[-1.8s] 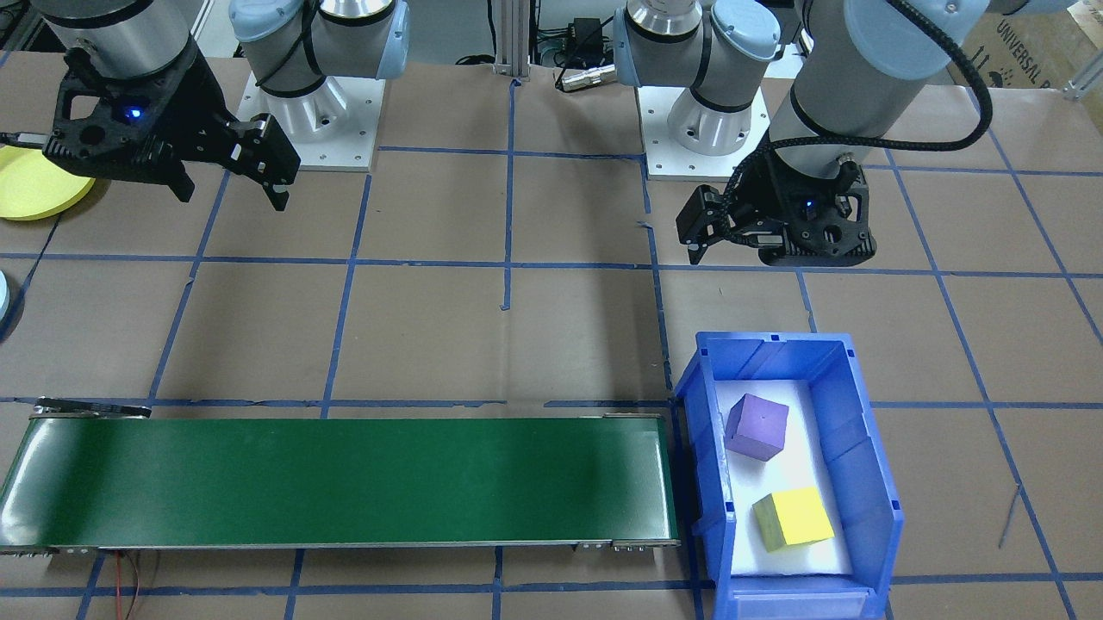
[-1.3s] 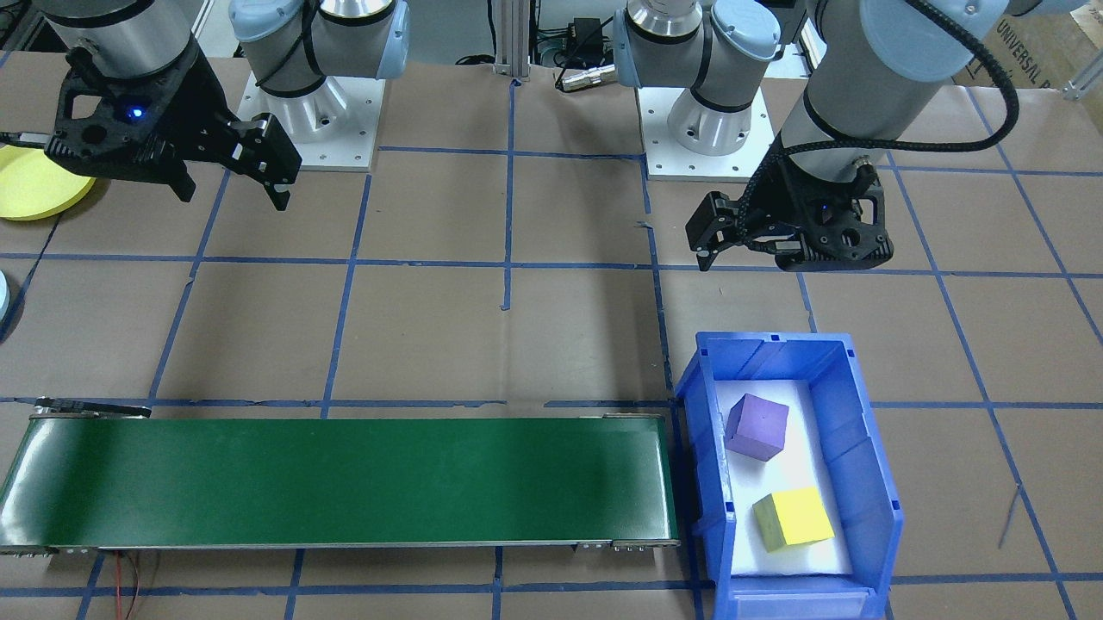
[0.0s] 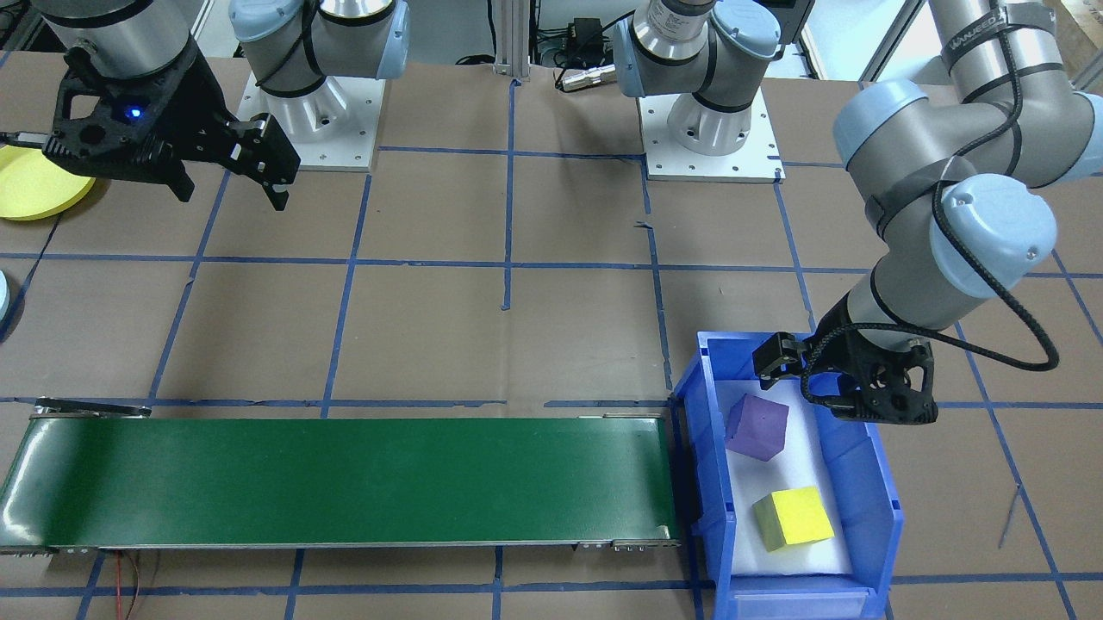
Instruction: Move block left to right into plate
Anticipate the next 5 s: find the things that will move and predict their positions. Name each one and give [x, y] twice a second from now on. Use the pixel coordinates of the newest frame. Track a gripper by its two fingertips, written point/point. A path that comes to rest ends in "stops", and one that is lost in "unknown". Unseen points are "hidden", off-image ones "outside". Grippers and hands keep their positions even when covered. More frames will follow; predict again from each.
purple block: [757, 425] [757, 425] [757, 425] [757, 425] [775, 420] [795, 414] [803, 408] [711, 408] [659, 444] [614, 469] [589, 469]
right gripper: [767, 384]/[839, 410] [759, 395]/[824, 422] [750, 406]/[808, 434] [742, 418]/[792, 447] [757, 408]/[810, 430] [775, 396]/[831, 411] [781, 386]/[840, 394] [687, 387]/[747, 393] [632, 429]/[691, 439] [613, 462]/[672, 476] [673, 473]/[739, 490]

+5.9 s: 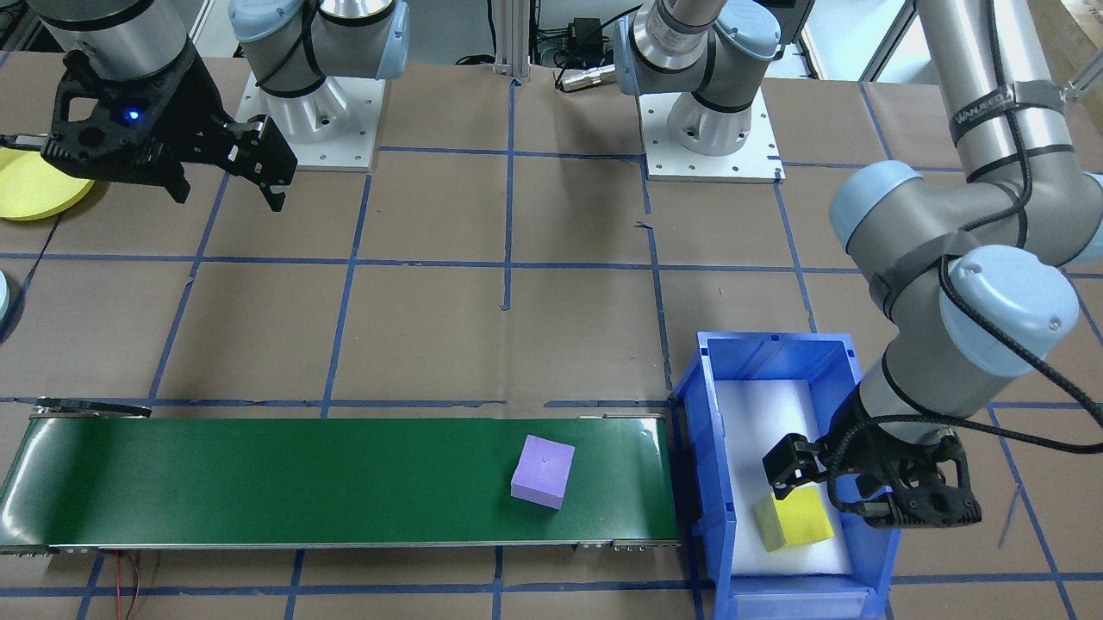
purple block: [543, 470] [514, 471] [485, 471] [457, 472] [429, 472] [401, 472] [372, 473] [343, 473] [313, 474] [283, 474] [254, 474]
yellow block: [793, 518] [793, 518] [793, 518] [781, 513] [721, 484] [661, 456] [628, 465] [597, 476] [568, 479] [540, 479] [511, 479]
left gripper: [276, 210]/[181, 200] [276, 210]/[181, 200] [276, 210]/[181, 200] [275, 210]/[181, 200] [274, 211]/[178, 201] [272, 212]/[176, 201] [207, 286]/[117, 276] [137, 364]/[56, 354] [134, 410]/[59, 401] [158, 441]/[89, 436] [170, 458]/[116, 446]
right gripper: [781, 493]/[858, 515] [779, 503]/[848, 524] [778, 513]/[837, 533] [765, 516]/[817, 533] [702, 483]/[754, 496] [639, 451]/[691, 458] [630, 432]/[691, 434] [624, 414]/[695, 410] [649, 348]/[727, 342] [687, 263]/[770, 256] [697, 243]/[782, 236]

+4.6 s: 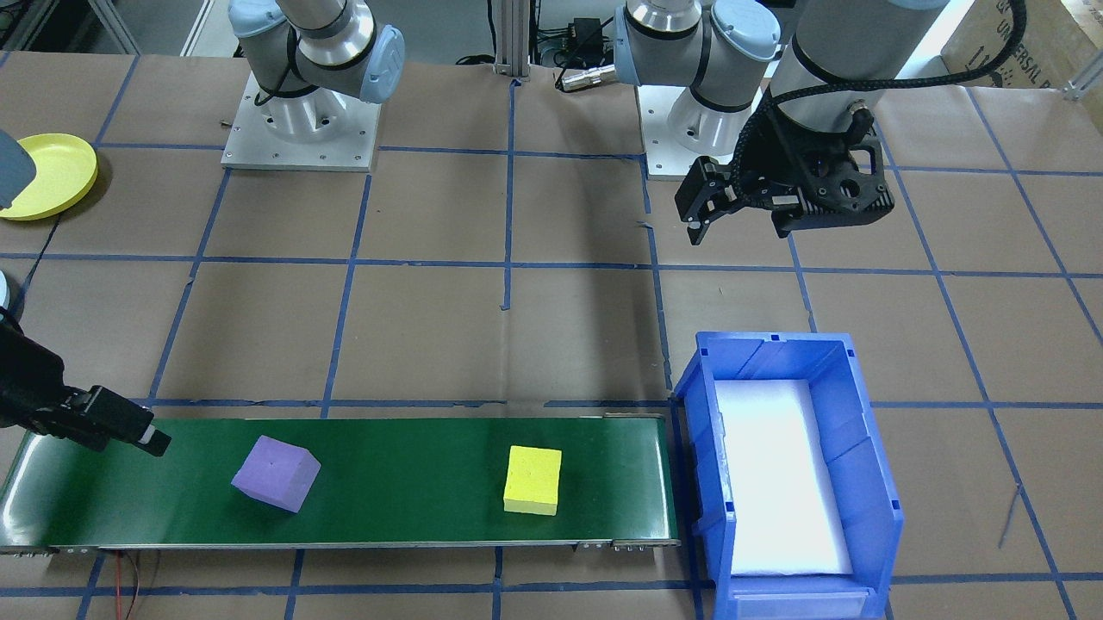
purple block: [276, 474] [247, 474] [218, 474] [190, 474] [160, 472] [89, 445] [17, 418] hidden hidden hidden hidden
yellow block: [533, 479] [504, 479] [475, 480] [446, 480] [417, 480] [388, 480] [360, 480] [331, 480] [302, 481] [274, 482] [246, 482]
left gripper: [164, 449]/[97, 444] [172, 461]/[122, 446] [180, 472]/[148, 448] [186, 482]/[167, 450] [186, 489]/[159, 451] outside outside outside outside outside outside

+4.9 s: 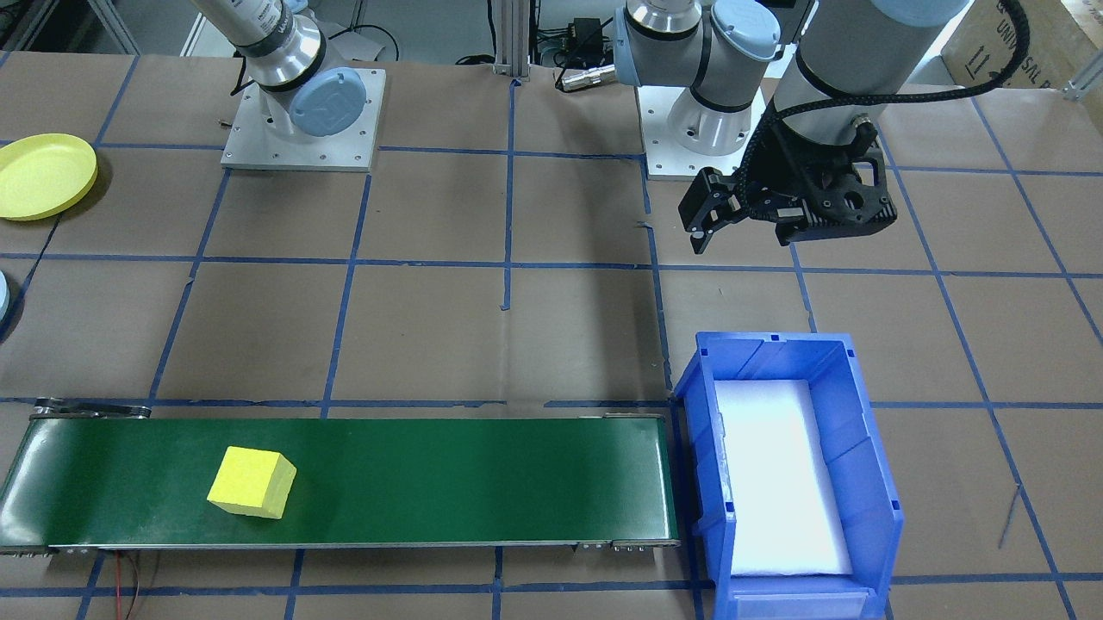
yellow block: [252, 482] [222, 482] [192, 482] [162, 482] [131, 483] [96, 484] [57, 401] [18, 315] [6, 257] [6, 212] [13, 198]
left gripper: outside [17, 377]/[0, 382] [60, 412]/[41, 407] [110, 453]/[87, 435] [136, 480]/[110, 454] [120, 485]/[91, 456] [77, 397]/[52, 390] [33, 303]/[12, 320] [17, 245]/[0, 266] [13, 202]/[0, 218] [13, 176]/[0, 182]

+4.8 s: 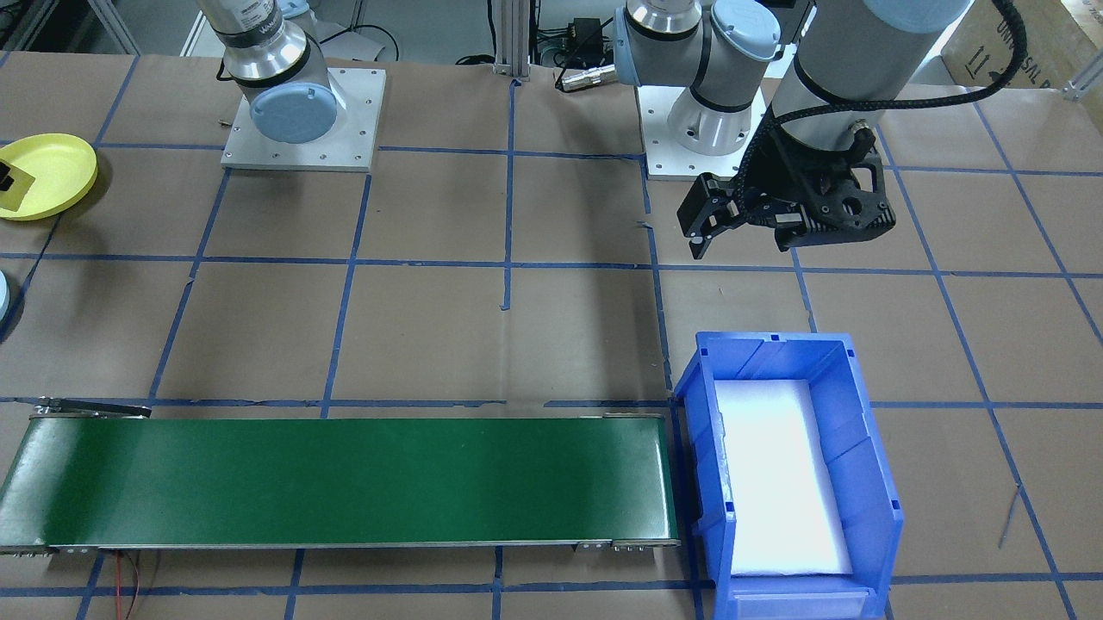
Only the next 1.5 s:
yellow block: [5, 188] [22, 211] [43, 221] [65, 230]
left gripper: [10, 179]/[0, 193] [15, 171]/[0, 170] outside outside

